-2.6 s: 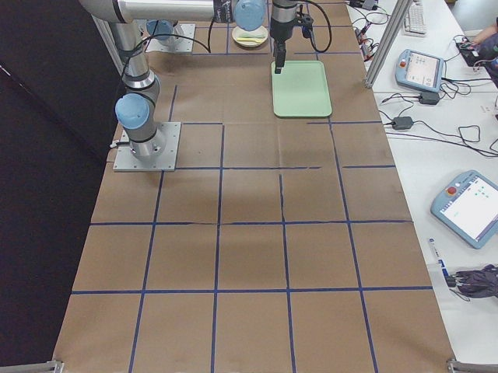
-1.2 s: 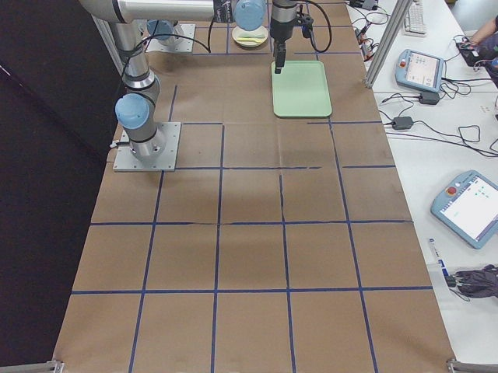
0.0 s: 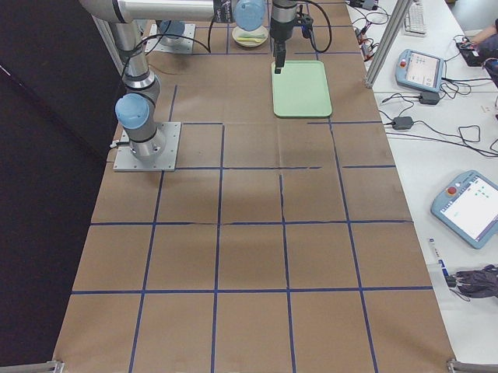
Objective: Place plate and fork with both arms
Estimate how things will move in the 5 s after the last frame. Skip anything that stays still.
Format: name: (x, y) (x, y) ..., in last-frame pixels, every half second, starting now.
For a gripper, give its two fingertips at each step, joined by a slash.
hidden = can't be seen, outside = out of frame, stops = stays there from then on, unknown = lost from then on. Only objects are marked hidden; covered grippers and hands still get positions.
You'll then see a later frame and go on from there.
cream round plate: (250, 36) (250, 36) (250, 36) (250, 36) (250, 36) (250, 36) (250, 36) (251, 35) (253, 34) (261, 37) (271, 41)
yellow plastic fork: (251, 40) (251, 40) (251, 40) (251, 40) (251, 40) (251, 40) (251, 40) (252, 38) (254, 37) (262, 40) (272, 45)
pale green spoon: (251, 35) (251, 35) (251, 35) (251, 35) (251, 35) (251, 35) (251, 35) (252, 34) (253, 33) (261, 36) (272, 41)
robot's left gripper: outside outside (262, 10)/(260, 16) (258, 19)/(254, 25) (254, 24)/(251, 28) (253, 26)/(252, 28) (253, 26)/(252, 27) (252, 24)/(252, 24) (253, 22)/(253, 22) (256, 22)/(256, 23) (268, 29)/(268, 29)

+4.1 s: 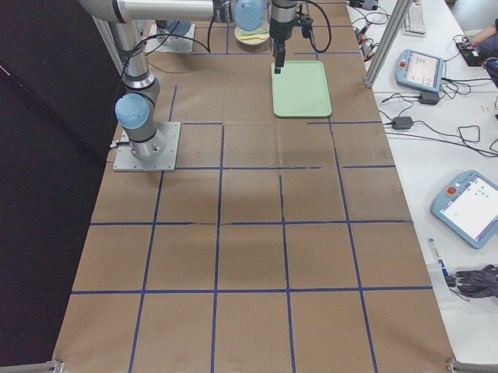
cream round plate: (253, 33) (263, 37) (274, 43) (288, 61) (300, 77) (301, 79) stops
yellow plastic fork: (254, 37) (265, 41) (275, 47) (289, 66) (301, 81) (302, 83) stops
pale green spoon: (254, 33) (264, 37) (274, 43) (289, 61) (301, 77) (302, 79) stops
robot's left gripper: (254, 21)/(254, 21) (257, 24)/(257, 24) (273, 31)/(273, 31) (293, 49)/(293, 50) (298, 63)/(298, 63) (299, 66)/(299, 66) (299, 67)/(299, 67) (299, 64)/(300, 67) (295, 46)/(296, 52) (281, 9)/(281, 18) outside

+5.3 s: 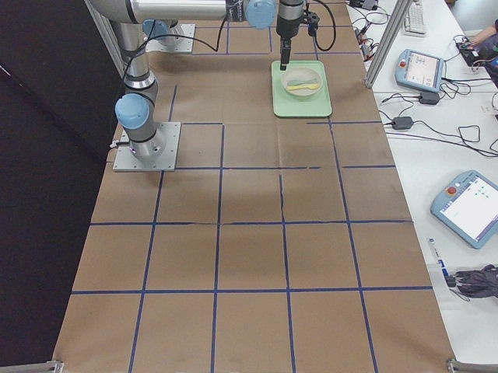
robot's right gripper: (284, 54)/(284, 69) (297, 45)/(296, 59) (302, 46)/(302, 58) (305, 60)/(305, 72) (305, 72)/(305, 80) (302, 79)/(302, 85) (302, 82)/(303, 89) stops

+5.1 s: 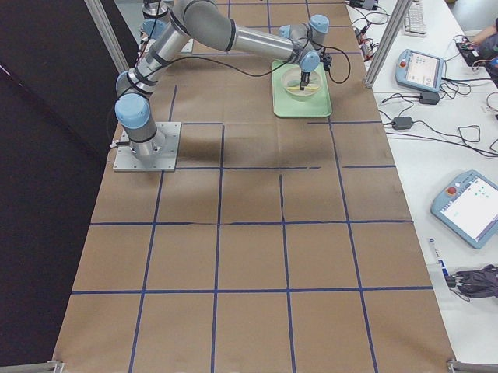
yellow plastic fork: (303, 88) (303, 87) (303, 79) (303, 69) (305, 78) (306, 87) (304, 98) (304, 103) (304, 106) stops
robot's right gripper: (301, 86)/(301, 90) (301, 87)/(301, 88) (302, 84)/(302, 85) (302, 70)/(302, 71) (304, 72)/(304, 74) (304, 87)/(304, 89) (302, 97)/(302, 99) (302, 104)/(302, 105) (303, 101)/(303, 107) (305, 93)/(306, 107) (301, 83)/(302, 98)

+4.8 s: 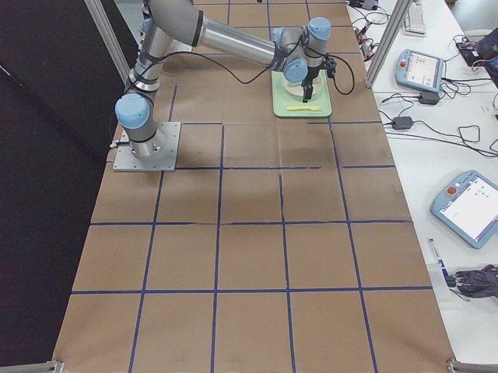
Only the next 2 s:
robot's right gripper: (303, 87)/(305, 101) (296, 75)/(297, 91) (283, 62)/(284, 77) (278, 58)/(278, 73) (272, 59)/(272, 74)

